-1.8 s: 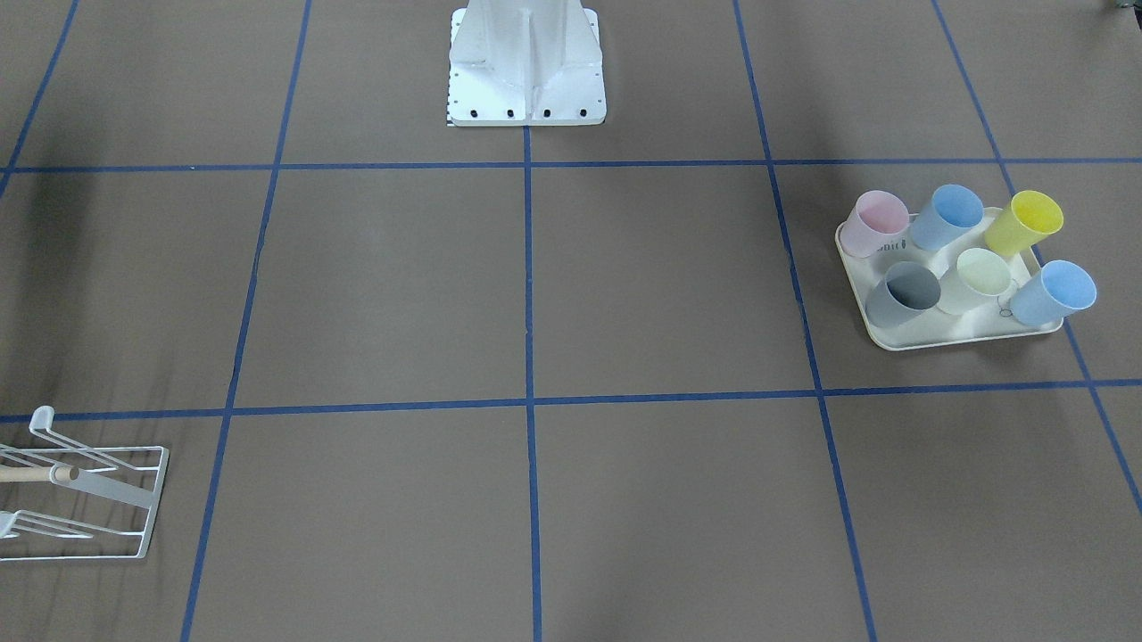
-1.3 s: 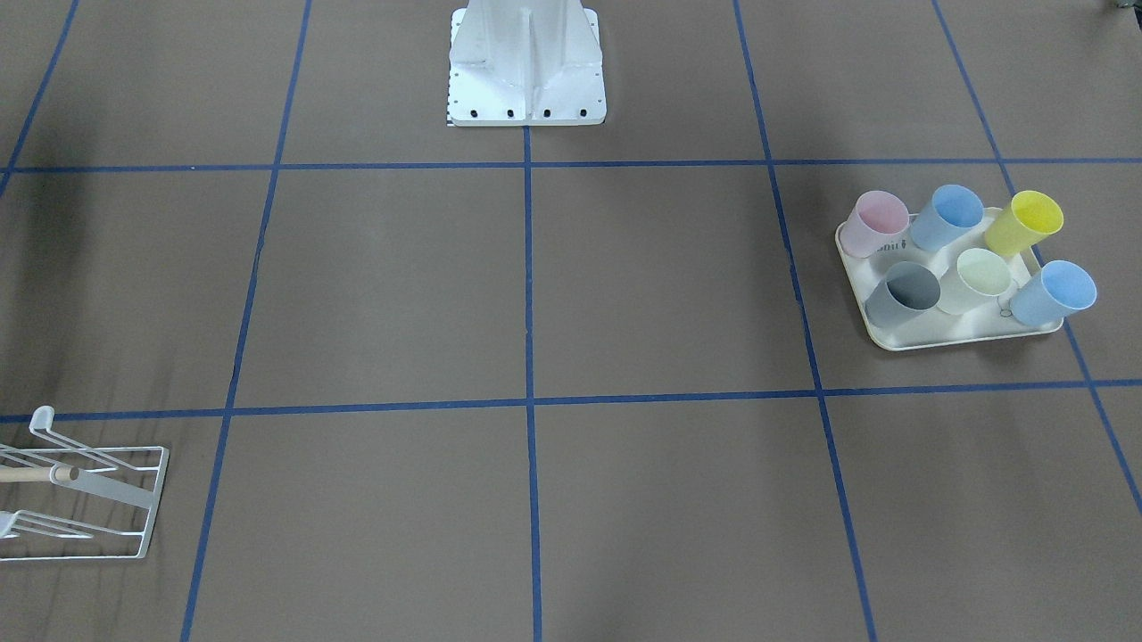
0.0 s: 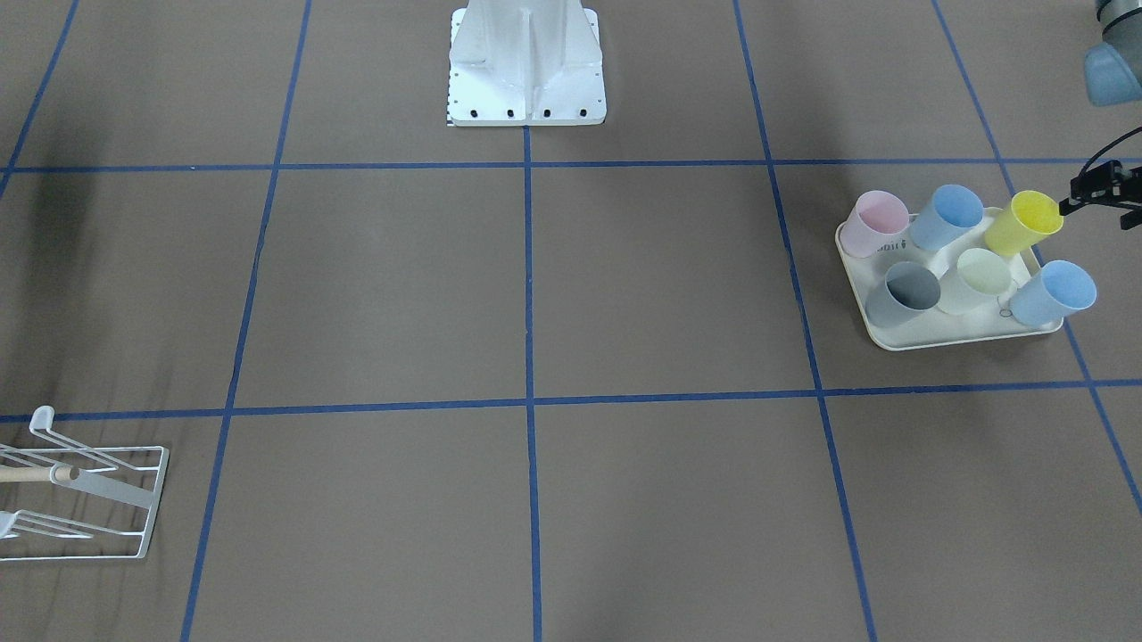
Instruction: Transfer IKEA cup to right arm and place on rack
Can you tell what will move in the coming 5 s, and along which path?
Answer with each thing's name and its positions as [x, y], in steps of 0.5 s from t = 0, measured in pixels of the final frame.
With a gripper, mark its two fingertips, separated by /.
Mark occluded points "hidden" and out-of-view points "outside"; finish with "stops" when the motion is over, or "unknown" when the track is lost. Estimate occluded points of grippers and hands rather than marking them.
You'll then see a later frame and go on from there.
yellow cup: [1022, 223] [1022, 223] [1022, 223] [1037, 213] [1061, 199] [1059, 192] [1010, 191] [926, 191] [834, 181] [740, 166] [646, 152]
robot's left gripper: [1120, 224]/[1063, 211] [1092, 223]/[1042, 210] [1063, 222]/[1037, 215] [1049, 219]/[1048, 219] [1096, 202]/[1094, 202] [1090, 181]/[1088, 181] [1019, 177]/[1018, 177] [952, 172]/[950, 172] [844, 201]/[843, 201] [716, 187]/[715, 186] [637, 150]/[637, 149]
robot's right gripper: outside outside outside outside outside [52, 296]/outside [168, 292]/[115, 314] [299, 281]/[251, 304] [395, 254]/[349, 280] [443, 228]/[398, 256] [456, 188]/[420, 224]

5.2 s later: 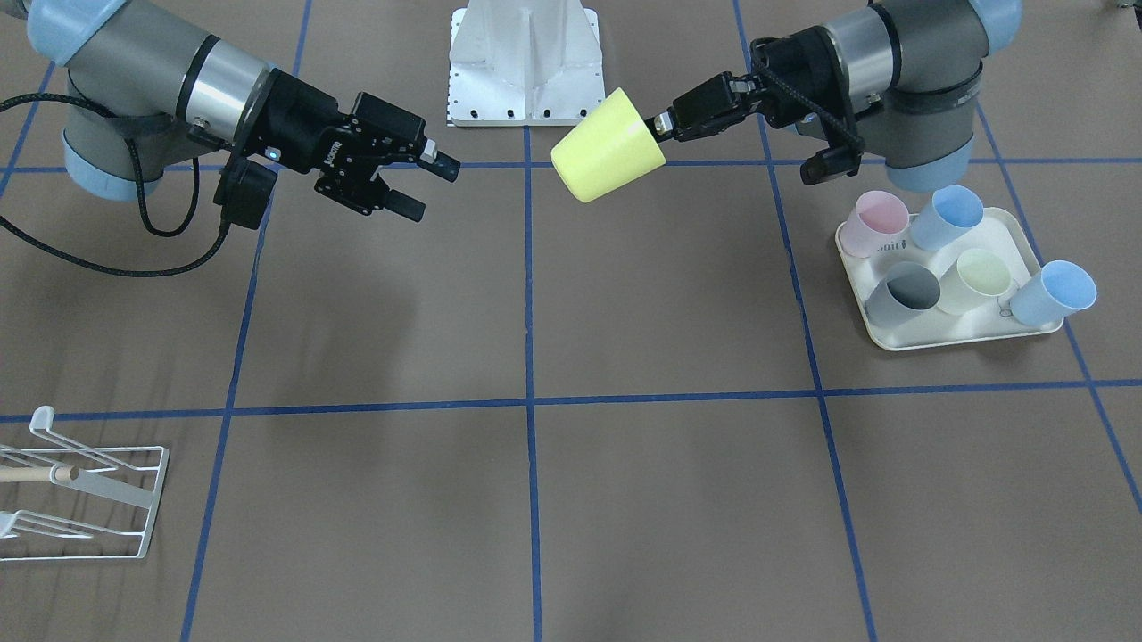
yellow cup: [608, 146] [592, 127] [575, 107] [560, 92] [549, 83] [538, 74] [474, 154] [301, 261] [103, 373] [19, 399] [4, 399]
robot's left gripper: [627, 135]/[626, 134] [608, 120]/[608, 120] [591, 108]/[592, 108] [565, 86]/[566, 86] [551, 75]/[551, 75] [547, 77]/[557, 71] [593, 111]/[614, 96] [671, 225]/[687, 199] [765, 295]/[757, 274] [803, 309]/[791, 290] [840, 317]/[826, 300]
robot's right gripper: [460, 163]/[430, 204] [476, 96]/[464, 149] [504, 62]/[496, 120] [513, 58]/[503, 115] [518, 58]/[509, 113] [524, 62]/[517, 103] [479, 106]/[475, 149] [299, 298]/[279, 334] [84, 367]/[45, 395] outside outside

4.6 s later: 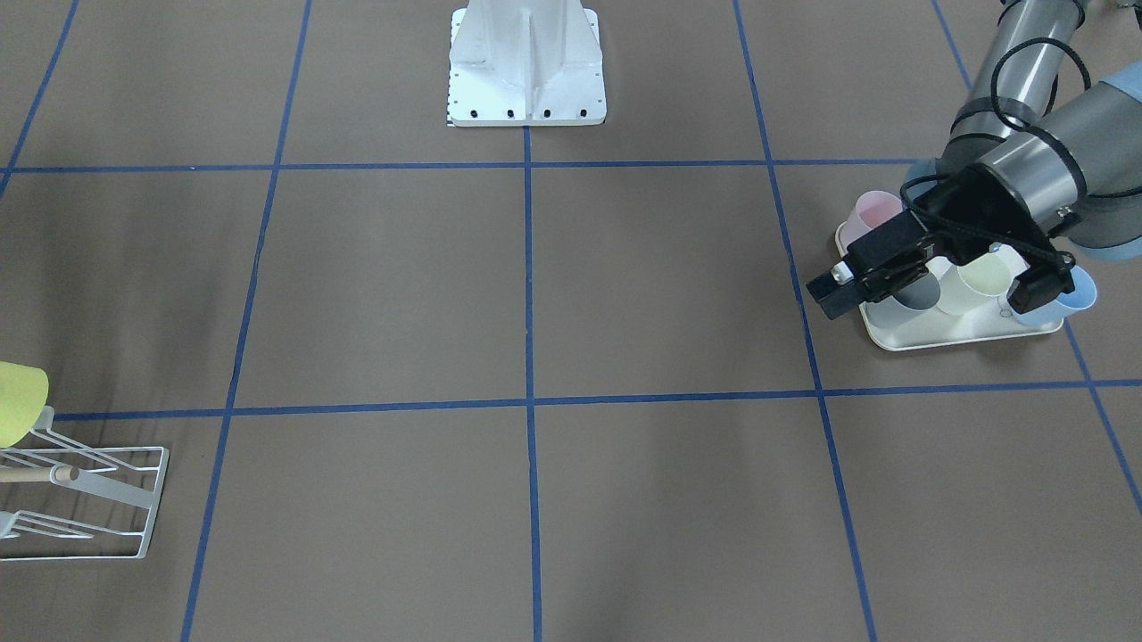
yellow cup: [2, 401] [4, 399] [7, 396] [9, 394] [22, 401] [37, 409] [54, 419] [66, 431] stops
robot's left gripper: [819, 313]/[807, 295] [841, 317]/[827, 300] [844, 318]/[830, 301] [846, 317]/[832, 301] [847, 317]/[833, 301] [848, 317]/[834, 302] [848, 317]/[834, 302] [894, 329]/[874, 313] [1019, 349]/[982, 336] outside/[1105, 321] outside/[1098, 286]
robot's right gripper: outside outside [7, 378]/outside [5, 385]/outside [28, 392]/outside [55, 402]/[2, 417] [58, 405]/outside [63, 400]/outside [64, 396]/outside [65, 388]/outside [67, 384]/outside

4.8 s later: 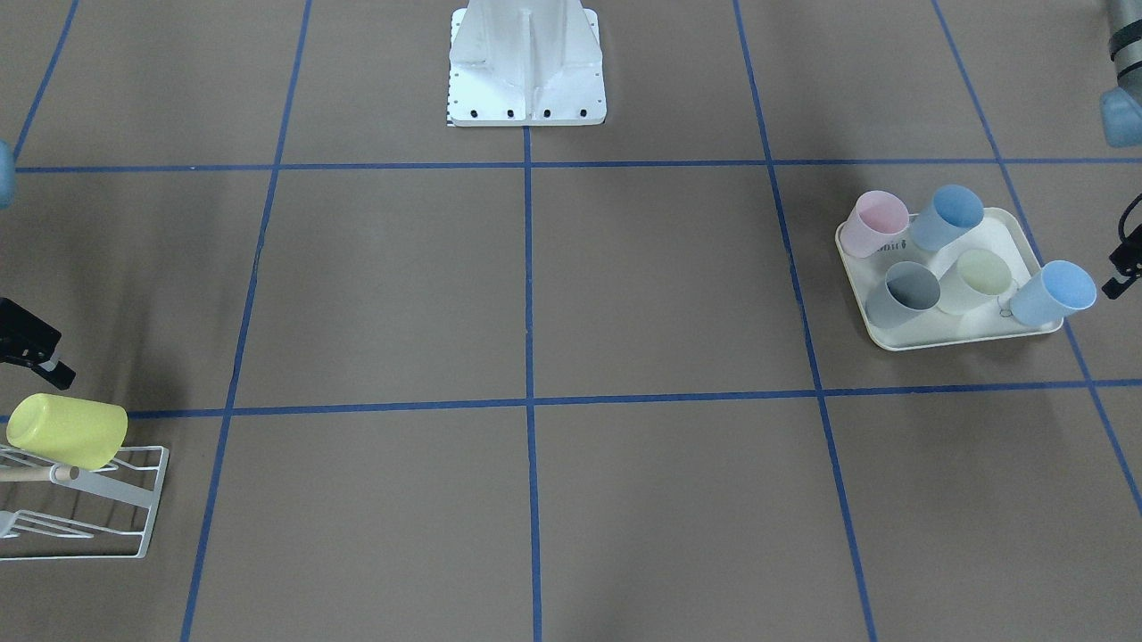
light blue cup: [1053, 294] [1051, 290] [1049, 285] [1048, 280] [1042, 267] [1037, 253] [969, 221] [800, 161] [631, 100] [545, 66] [525, 52]
robot's left gripper: outside/[1108, 297] [1124, 289]/[1076, 284] [1086, 290]/[1071, 289] [1073, 282]/[1072, 282] [1087, 272]/[1085, 272] [1075, 255]/[1073, 255] [937, 228]/[936, 228] [704, 186]/[704, 185] [590, 110]/[590, 108] [550, 70]/[550, 69] [540, 62]/[540, 61]
robot's right gripper: [66, 386]/outside [68, 382]/outside [79, 364]/[7, 390] [97, 311]/[32, 336] [143, 289]/[87, 313] [165, 281]/[113, 304] [219, 251]/[180, 275] [288, 215]/[254, 244] [343, 159]/[314, 198] [405, 80]/[394, 135] [442, 26]/[444, 87]

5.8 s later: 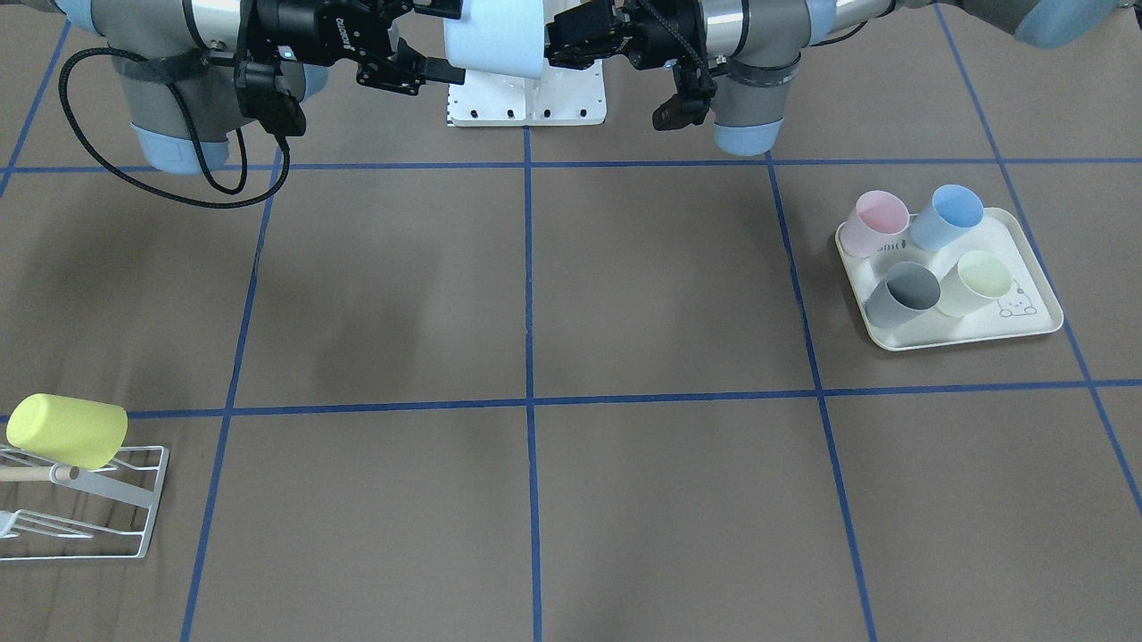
light blue cup: [494, 32] [494, 33] [463, 67] [409, 124] [356, 180] [238, 246] [102, 314] [0, 366] hidden hidden hidden
robot's left gripper: [508, 49]/[508, 48] [506, 52]/[507, 51] [507, 56]/[511, 44] [554, 101]/[568, 66] [712, 232]/[719, 199] [937, 328]/[931, 308] [1044, 362]/[1018, 346] [1105, 372]/[1067, 357] [1129, 367]/[1087, 353] stops
robot's right gripper: [463, 10]/[466, 74] [470, 10]/[472, 69] [478, 18]/[479, 62] [455, 47]/[454, 90] [362, 152]/[345, 189] [174, 247]/[146, 277] [10, 314]/outside outside outside outside outside

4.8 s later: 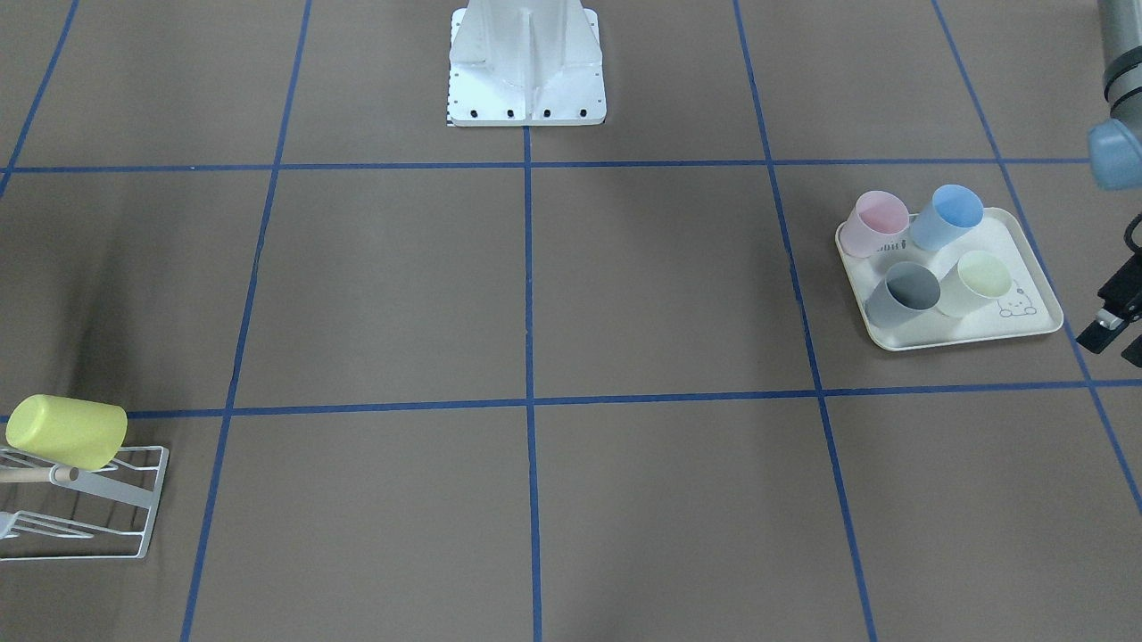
robot's left gripper: [1129, 363]/[1087, 349] [1129, 362]/[1087, 348] [1129, 361]/[1087, 347] [1130, 357]/[1088, 343] outside/[1137, 329] outside outside/[1110, 305] [1066, 236]/[1019, 235] [1021, 205]/[976, 204] [996, 206]/[959, 204] [967, 209]/[962, 209]
robot's right gripper: outside outside outside outside [2, 421]/outside [4, 423]/outside [3, 419]/outside [5, 415]/outside [8, 406]/outside [17, 369]/outside [15, 354]/outside

